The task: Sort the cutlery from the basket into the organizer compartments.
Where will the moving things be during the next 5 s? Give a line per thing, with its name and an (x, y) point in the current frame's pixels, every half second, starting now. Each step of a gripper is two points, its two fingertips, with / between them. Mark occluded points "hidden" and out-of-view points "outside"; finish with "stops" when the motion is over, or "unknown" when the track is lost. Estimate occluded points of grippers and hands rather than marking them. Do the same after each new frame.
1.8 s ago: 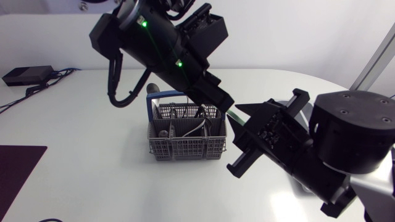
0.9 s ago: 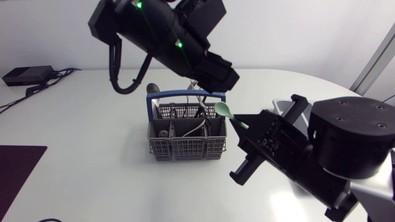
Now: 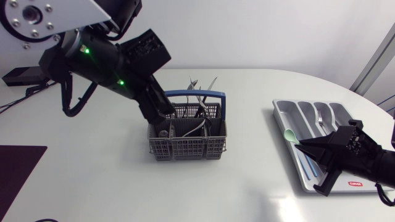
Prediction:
green plastic spoon: (303, 144) (339, 159) (360, 170) (356, 184) stops
small metal spoon: (164, 139) (164, 139) (164, 139) (164, 139) (164, 139) (164, 139) (164, 139) (164, 139) (164, 139) (162, 131) (165, 123)
robot's left gripper: (163, 99)/(174, 117) (152, 108)/(161, 126) (154, 109)/(163, 128) (154, 115)/(163, 134) (149, 123)/(158, 142) (152, 126)/(159, 139) (158, 131)/(164, 141) (161, 134)/(165, 141) (165, 139)/(166, 140) (163, 139)/(164, 139) (158, 111)/(158, 111)
robot's right gripper: (294, 146)/(295, 144) (338, 157)/(338, 155) (353, 173)/(354, 172) (358, 176)/(361, 161) (325, 171)/(330, 146) (281, 169)/(288, 141) (262, 172)/(270, 144) (258, 176)/(267, 149) (259, 177)/(268, 149) (255, 181)/(264, 151) (246, 175)/(256, 142)

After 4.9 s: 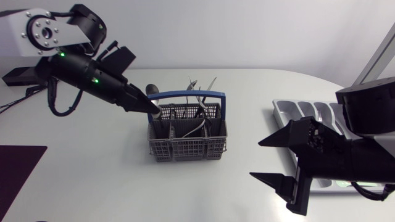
small metal spoon: (159, 120) (187, 132) (209, 143) (214, 146) (218, 150) (238, 151) (285, 150) (321, 159) (351, 165) (366, 168) (363, 176)
robot's left gripper: (159, 117)/(159, 117) (177, 117)/(177, 117) (208, 150)/(208, 150) (220, 145)/(220, 145) (220, 147)/(220, 147) (214, 110)/(217, 114) (187, 101)/(200, 114) (190, 118)/(203, 134) (191, 121)/(203, 138) (190, 120)/(202, 137) (186, 120)/(198, 137)
robot's right gripper: (249, 177)/(259, 145) (237, 166)/(248, 131) (221, 167)/(231, 134) (217, 166)/(221, 148) (218, 156)/(219, 154) (227, 158)/(228, 158) (282, 153)/(282, 153) (316, 158)/(316, 158) (351, 165)/(351, 165) (364, 171)/(364, 171) (361, 179)/(361, 178)

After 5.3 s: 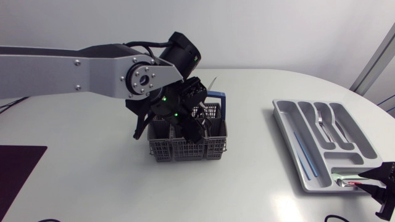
white plastic spoon: (193, 130) (193, 130) (193, 130) (192, 130) hidden hidden hidden (215, 127) (235, 147) (240, 150) (241, 152)
robot's left gripper: (185, 120)/(197, 137) (190, 123)/(201, 135) (196, 119)/(204, 127) (198, 122)/(205, 129) (197, 124)/(203, 131) (197, 128)/(198, 129) (199, 112)/(199, 112) (221, 125)/(221, 125) (240, 142)/(240, 142) (244, 143)/(244, 143) (244, 145)/(244, 145)
robot's right gripper: (353, 186)/(357, 177) (347, 180)/(359, 161) (323, 178)/(339, 156) (308, 175)/(324, 153) (301, 179)/(317, 156) (300, 180)/(316, 157) (290, 180)/(306, 155) (265, 177)/(277, 147) (240, 175)/(248, 147) (236, 165)/(240, 149) (234, 157)/(235, 154)

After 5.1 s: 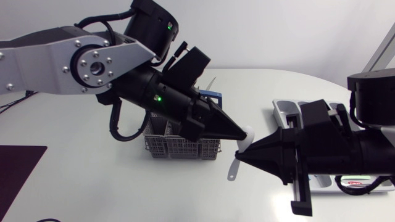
white plastic spoon: (241, 153) (262, 149) (315, 148) (361, 158) (364, 168) (367, 177) (352, 179) (352, 179) hidden hidden hidden
robot's left gripper: (243, 143)/(244, 145) (212, 102)/(224, 115) (199, 114)/(207, 137) (195, 114)/(200, 137) (193, 114)/(196, 138) (193, 116)/(196, 139) (193, 118)/(194, 141) (202, 121)/(202, 138) (205, 119)/(203, 133) (202, 122)/(201, 130) (203, 125)/(202, 126)
robot's right gripper: (234, 157)/(234, 156) (256, 152)/(256, 152) (309, 150)/(309, 150) (355, 160)/(355, 159) (369, 170)/(369, 170) (361, 180)/(363, 178) (354, 189)/(367, 174) (337, 179)/(357, 158) (296, 176)/(316, 153) (274, 179)/(292, 157) (264, 174)/(282, 152)

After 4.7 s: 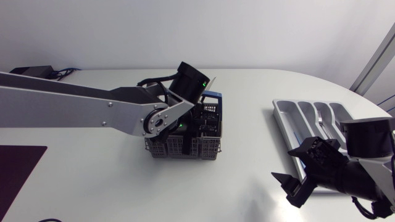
shiny metal teaspoon: hidden hidden (209, 115) (217, 123) (225, 127) (228, 127) (228, 128) (230, 129) (271, 132) (312, 149) (347, 162)
robot's left gripper: (202, 123)/(201, 128) (203, 126)/(203, 126) (199, 117)/(199, 117) (201, 99)/(201, 99) (208, 114)/(208, 114) (211, 119)/(211, 119) (213, 118)/(213, 118) (206, 103)/(214, 107) (183, 87)/(195, 92) (160, 94)/(171, 100) (145, 99)/(160, 110)
robot's right gripper: (271, 176)/(288, 154) (258, 171)/(275, 148) (242, 164)/(259, 140) (236, 150)/(254, 125) (222, 136)/(235, 119) (221, 131)/(228, 122) (223, 126)/(224, 124) (226, 127)/(226, 127) (262, 131)/(262, 131) (304, 148)/(304, 148) (339, 164)/(339, 164)

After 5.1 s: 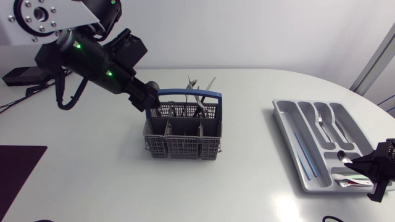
shiny metal teaspoon: (354, 165) (357, 177) (361, 178) stops
robot's left gripper: (143, 99)/(159, 112) (137, 98)/(157, 115) (126, 107)/(147, 123) (117, 119)/(132, 130) (131, 129)/(133, 131) (144, 148)/(144, 148) (145, 149)/(145, 149) (143, 143)/(143, 143) (142, 138)/(142, 138) (143, 130)/(143, 130) (153, 117)/(153, 117)
robot's right gripper: (343, 166)/(343, 166) (347, 180)/(347, 180) (352, 177)/(357, 161) (287, 143)/(298, 122) (240, 125)/(250, 114) (225, 107)/(226, 106) (212, 101)/(212, 101) (218, 114)/(218, 114) (219, 114)/(219, 114) (216, 121)/(216, 121) (218, 136)/(218, 136)

